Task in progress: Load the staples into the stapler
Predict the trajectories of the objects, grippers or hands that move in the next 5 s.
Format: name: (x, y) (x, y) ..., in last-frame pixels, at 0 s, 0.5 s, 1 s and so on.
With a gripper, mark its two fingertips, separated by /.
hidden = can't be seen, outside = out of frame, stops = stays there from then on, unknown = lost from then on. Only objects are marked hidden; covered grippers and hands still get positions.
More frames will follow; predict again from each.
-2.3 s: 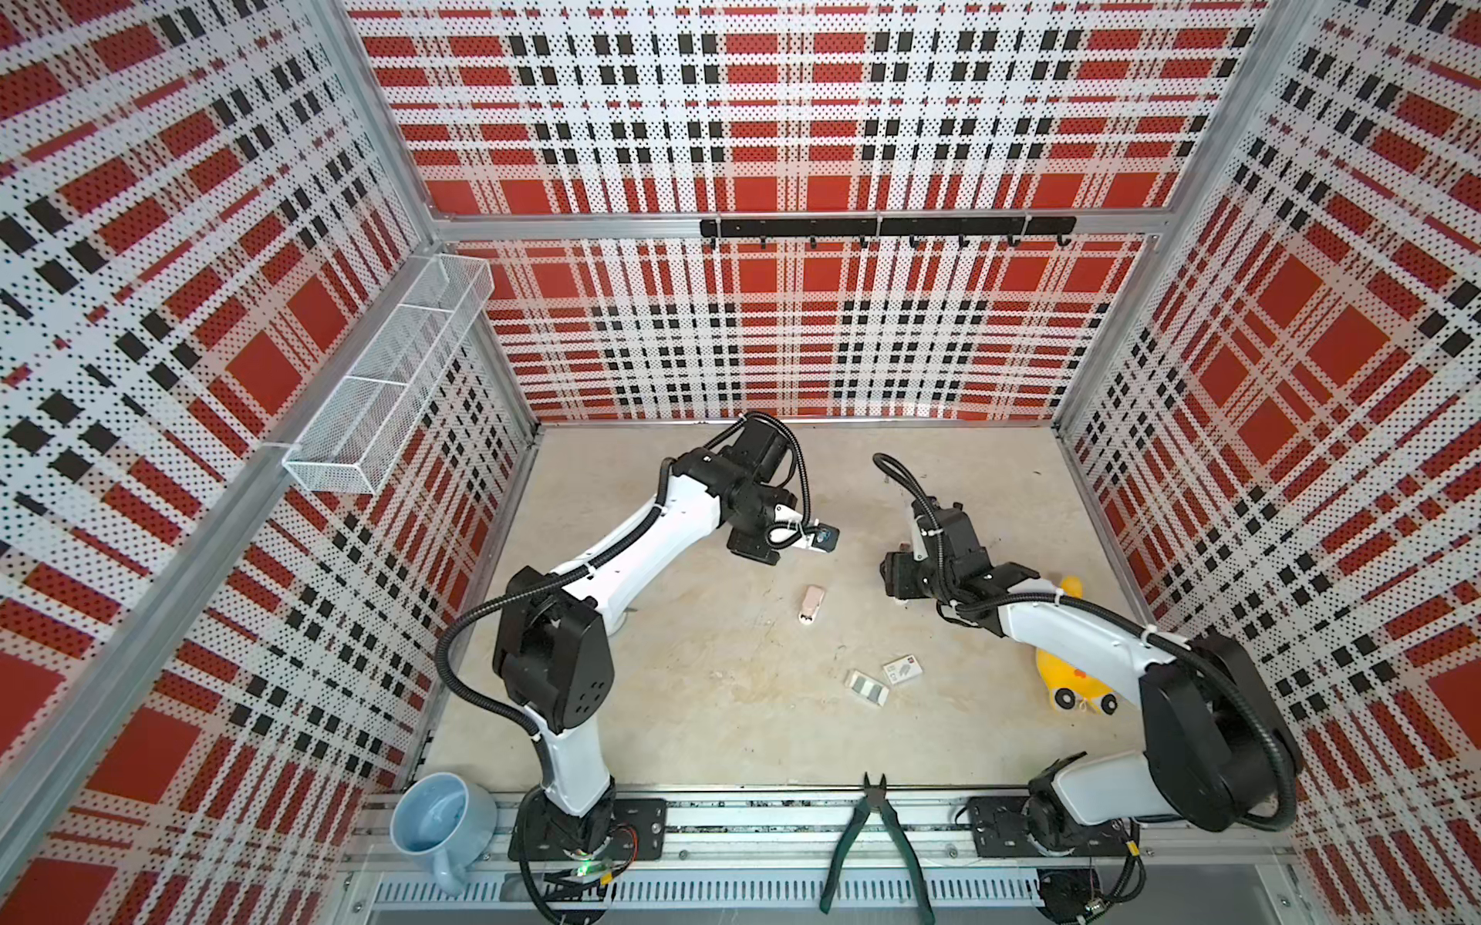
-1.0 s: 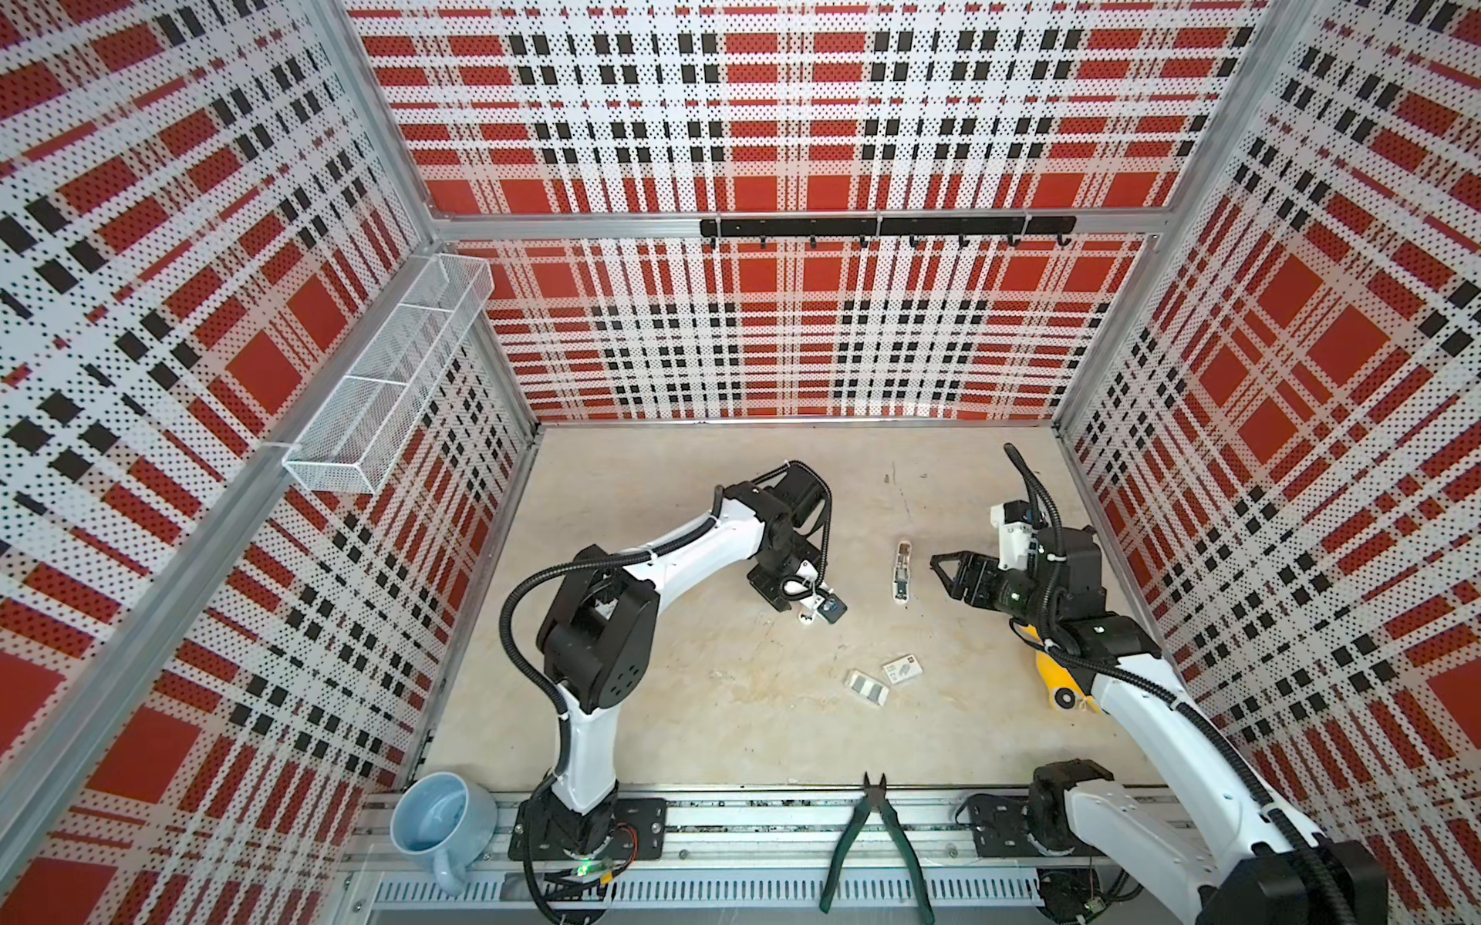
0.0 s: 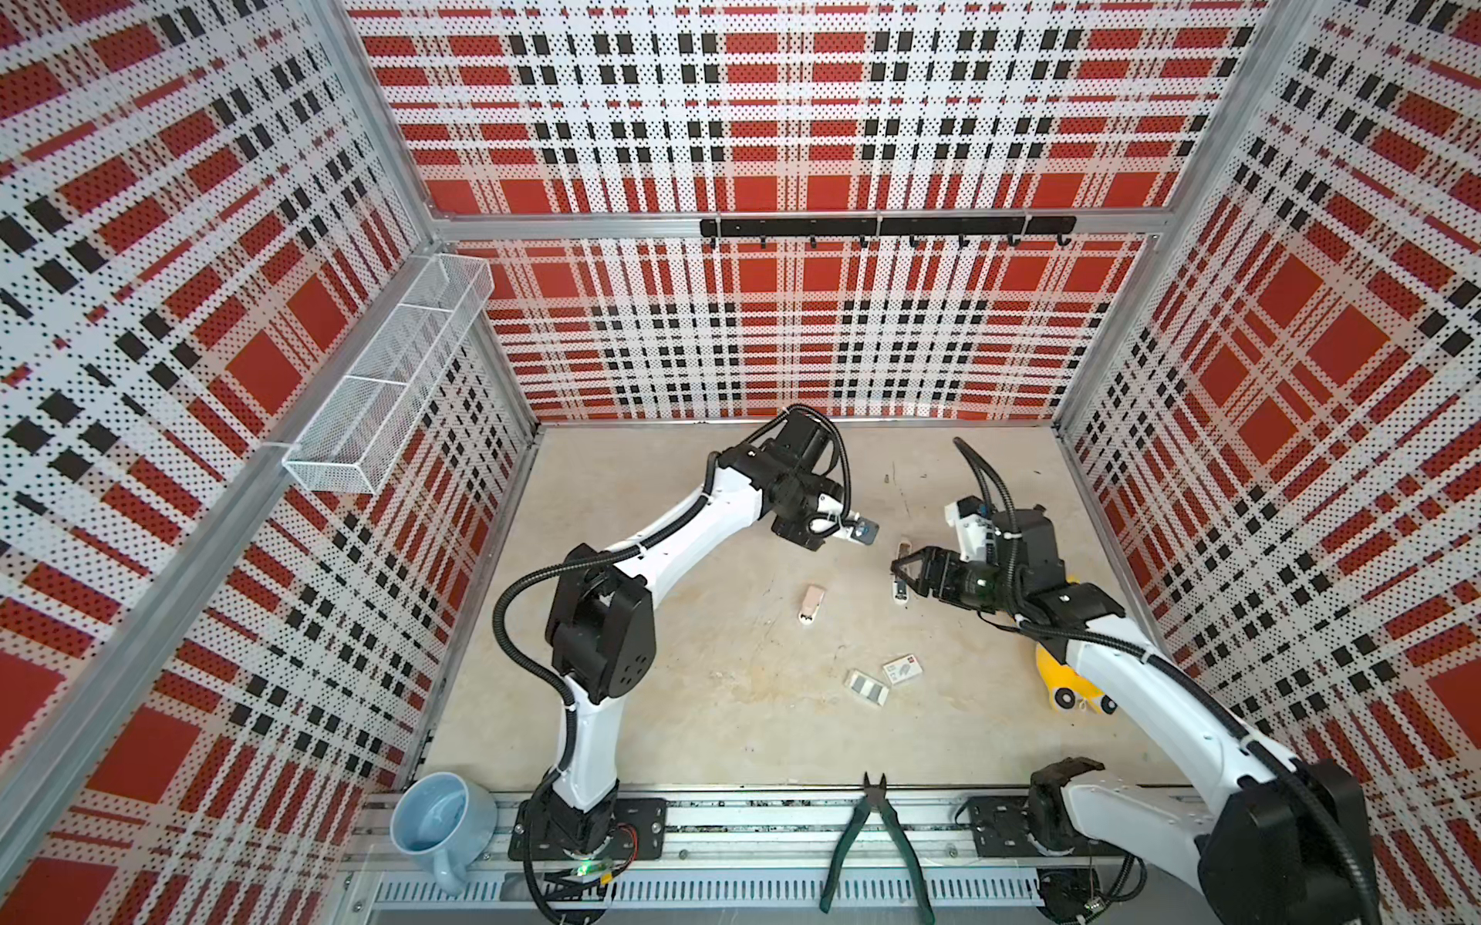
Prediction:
robot's left gripper: (835, 508)/(820, 540) (755, 426)/(773, 454) (721, 436)/(746, 457) (678, 414)/(708, 429) (677, 428)/(707, 441) (675, 429)/(705, 442) (675, 440)/(704, 457) (700, 462)/(721, 489) (787, 554)/(780, 587) (812, 582)/(795, 609) (818, 586)/(800, 617)
robot's right gripper: (894, 567)/(920, 576) (846, 578)/(874, 586) (798, 574)/(828, 579) (795, 592)/(827, 594) (799, 600)/(825, 600) (792, 593)/(809, 593) (783, 595)/(799, 591) (794, 561)/(814, 558) (904, 513)/(924, 518) (931, 590)/(952, 599) (931, 591)/(951, 600)

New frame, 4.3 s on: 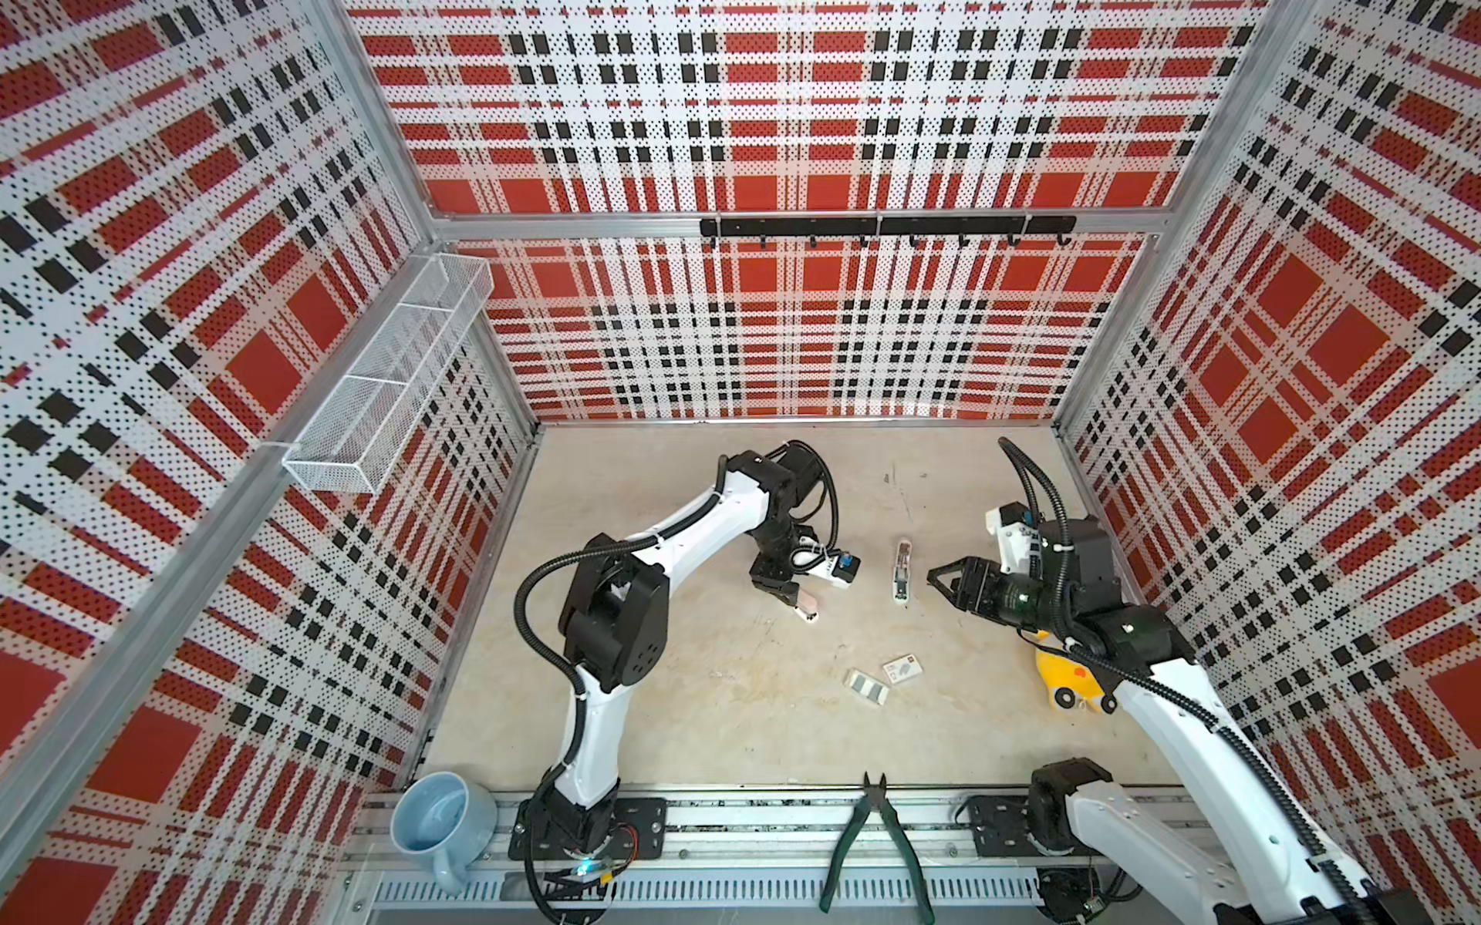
small pink stapler: (801, 606) (801, 606) (801, 606) (801, 606) (801, 606) (810, 585) (820, 571) (826, 572) (831, 568) (829, 547) (832, 544)
robot's left gripper: (806, 576)/(792, 605) (815, 591)/(795, 621) (813, 599)/(798, 623) (816, 599)/(805, 617) (812, 607)/(806, 617) (822, 582)/(818, 593) (835, 558)/(834, 570) (840, 563)/(839, 575) (843, 550)/(844, 562) (855, 525)/(857, 535) (844, 502)/(846, 512)
robot's right gripper: (930, 576)/(950, 584) (931, 590)/(952, 600) (930, 593)/(950, 603) (931, 592)/(951, 603) (931, 592)/(951, 602) (908, 588)/(924, 599) (863, 575)/(876, 584) (850, 563)/(860, 571) (847, 566)/(856, 573) (832, 577)/(842, 584) (864, 564)/(878, 567)

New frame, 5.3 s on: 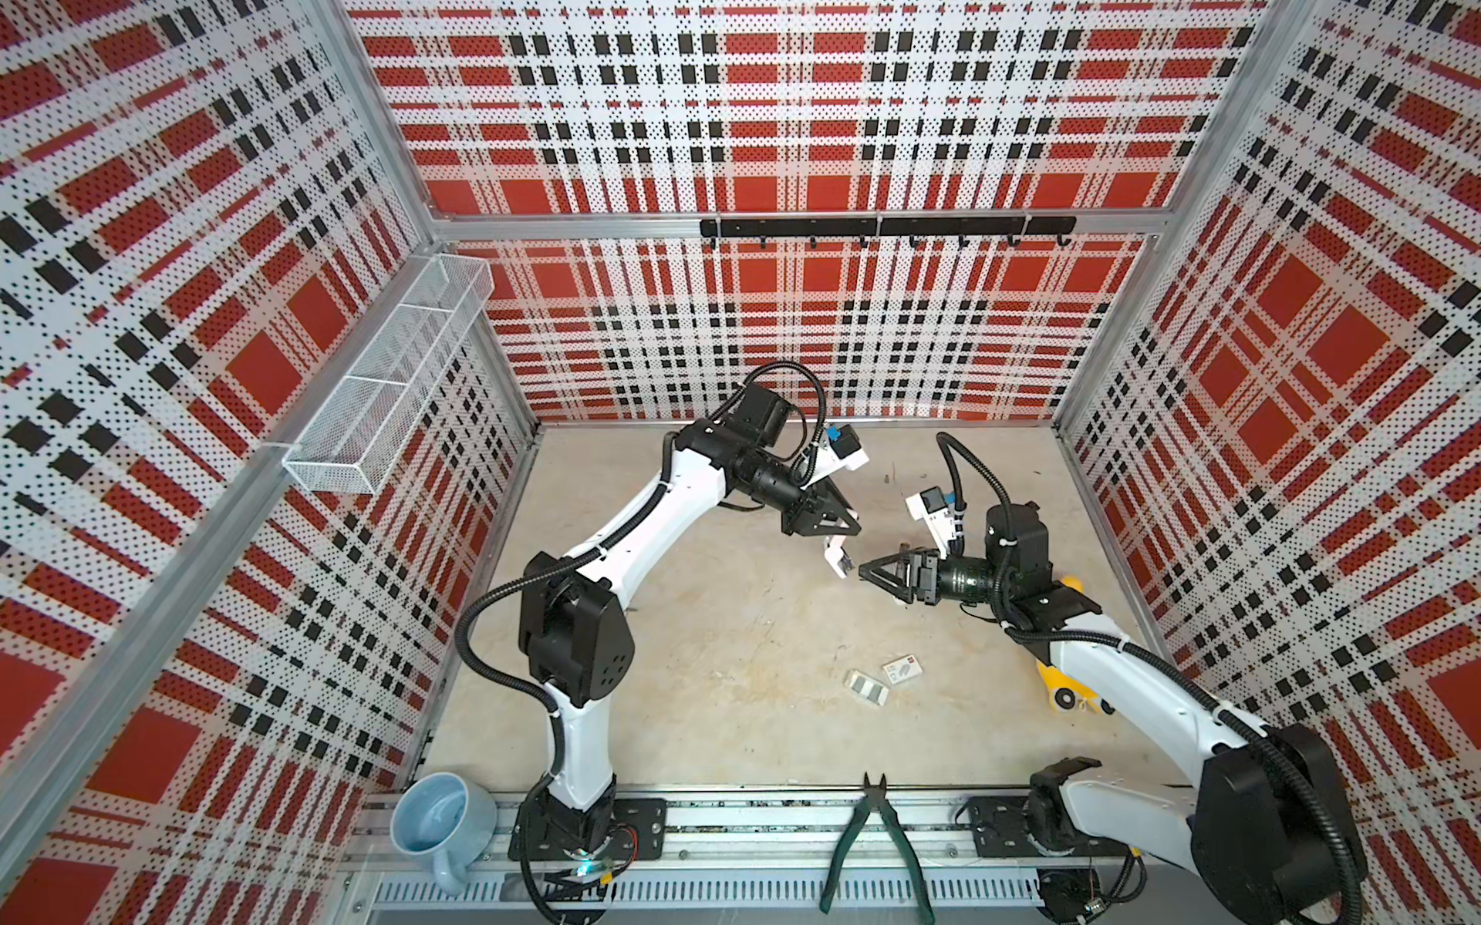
small pink stapler: (835, 553) (848, 558) (851, 562) (848, 561) (842, 552) (835, 540) (815, 576) stops
robot's left gripper: (856, 521)/(858, 529) (871, 525)/(871, 533) (874, 524)/(874, 530) (872, 524)/(872, 531) (845, 501)/(846, 512) (758, 461)/(768, 469) (717, 434)/(732, 438) (716, 439)/(732, 442) (716, 445)/(732, 448) (722, 447)/(738, 451) (743, 461)/(758, 467)
robot's right gripper: (861, 572)/(871, 567) (851, 559)/(854, 552) (844, 561)/(846, 556) (842, 560)/(843, 555) (835, 551)/(838, 548) (821, 543)/(830, 542) (802, 579)/(815, 578) (805, 582)/(821, 580) (803, 583)/(830, 580) (844, 611)/(870, 611) (873, 679)/(894, 683)

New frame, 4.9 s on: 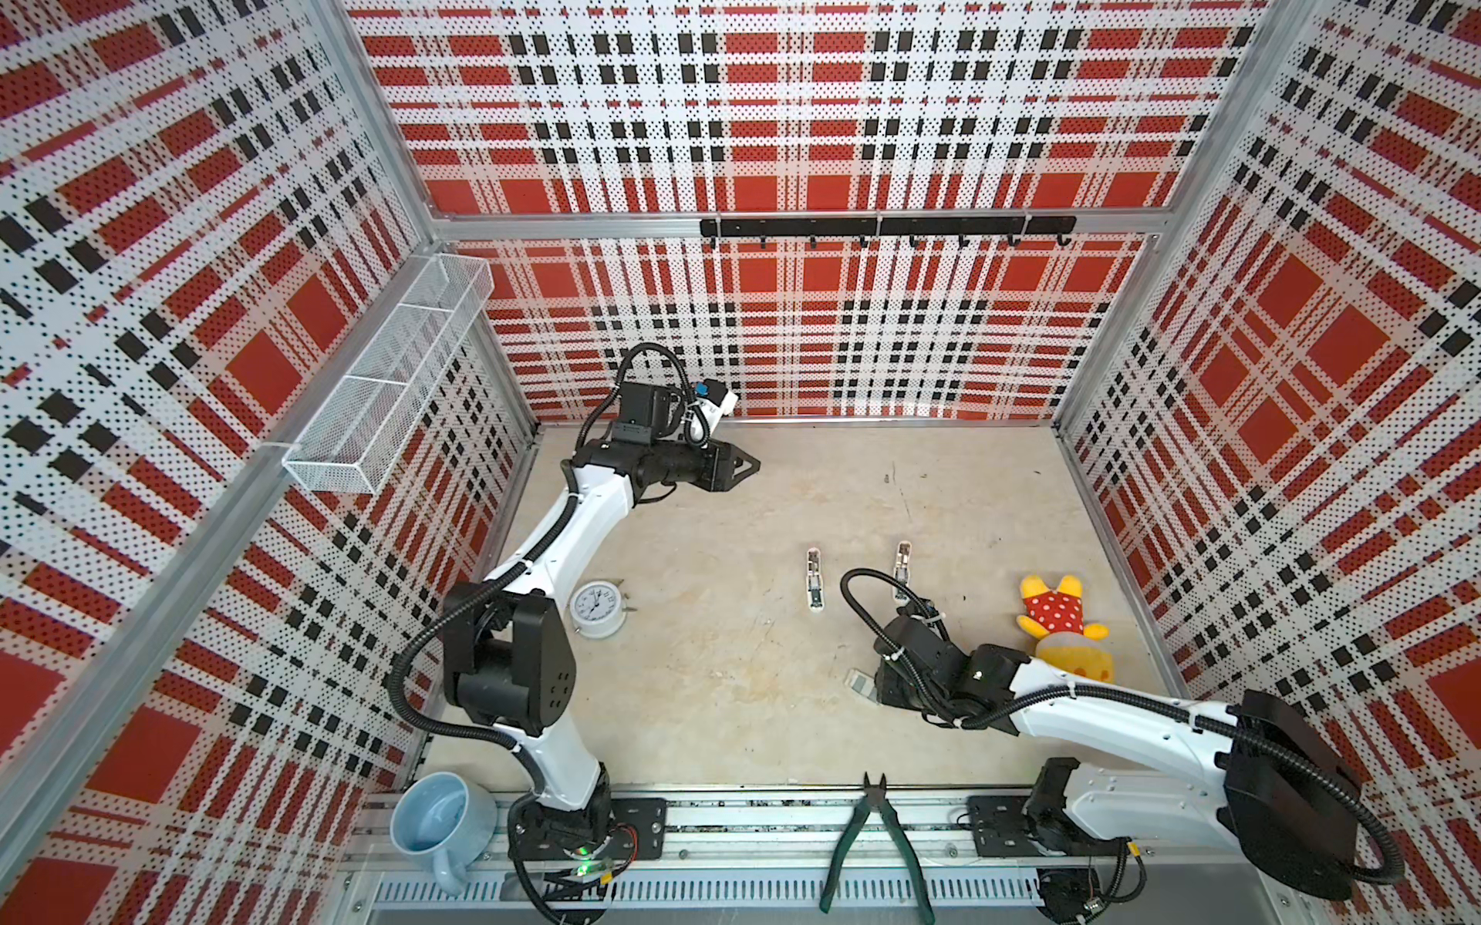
robot's right gripper: (878, 678)/(898, 682) (866, 688)/(886, 693) (866, 686)/(888, 692) (853, 670)/(872, 674) (861, 682)/(872, 685) (856, 679)/(867, 683) (856, 680)/(867, 683) (855, 681)/(866, 684) (853, 679)/(863, 682) (847, 676)/(855, 678) (842, 674)/(852, 675)

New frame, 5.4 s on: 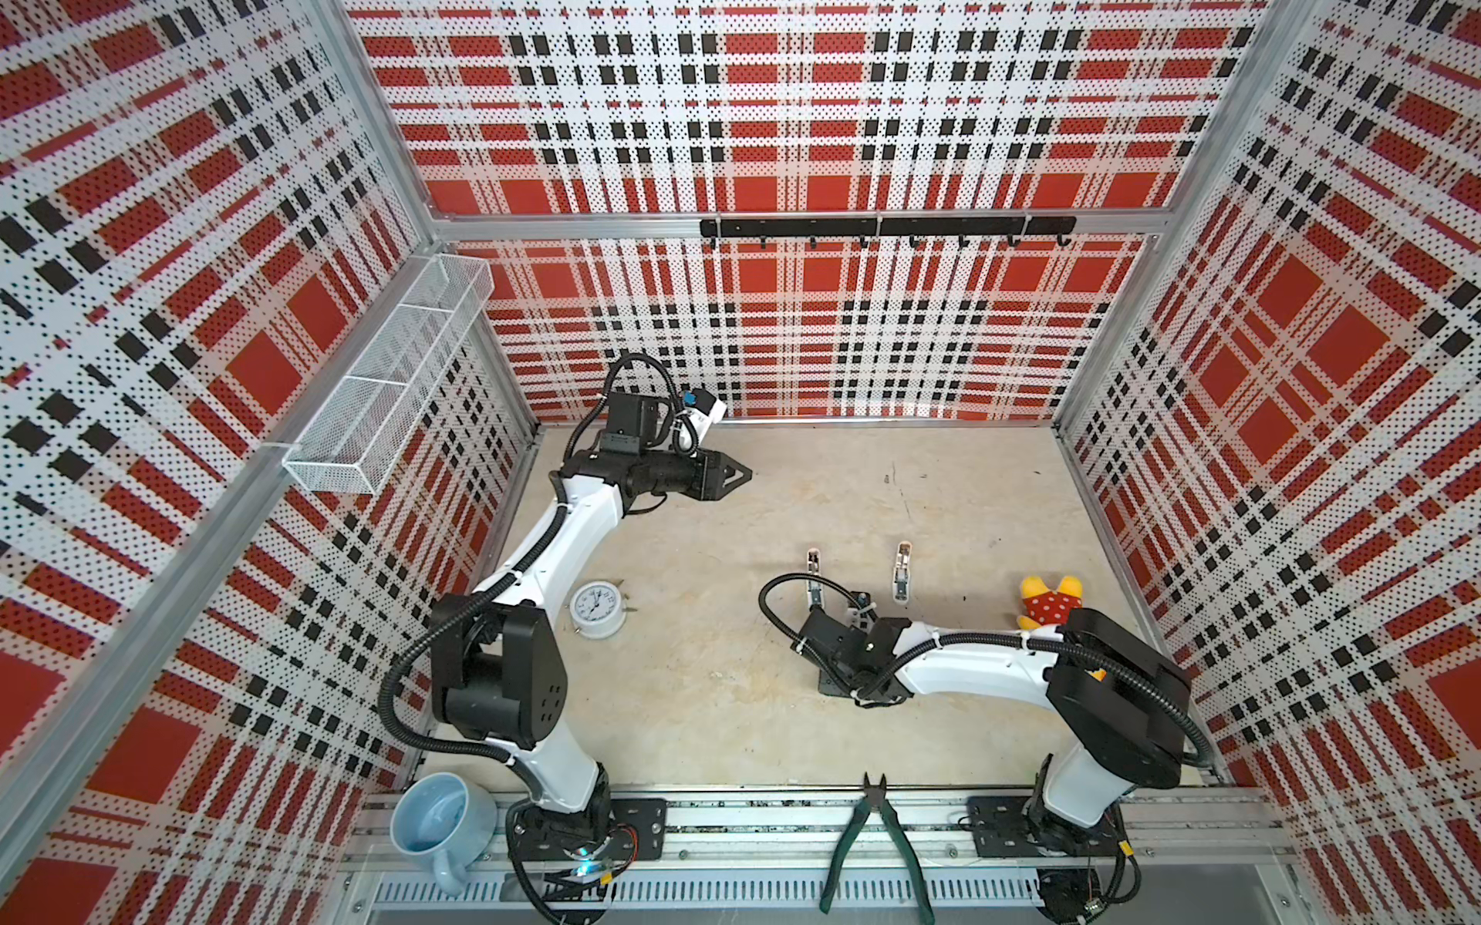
robot's right gripper: (845, 673)/(851, 673) (848, 673)/(854, 674) (854, 674)/(859, 674) (850, 661)/(856, 661) (838, 633)/(845, 633) (826, 589)/(833, 588) (814, 582)/(821, 582) stops

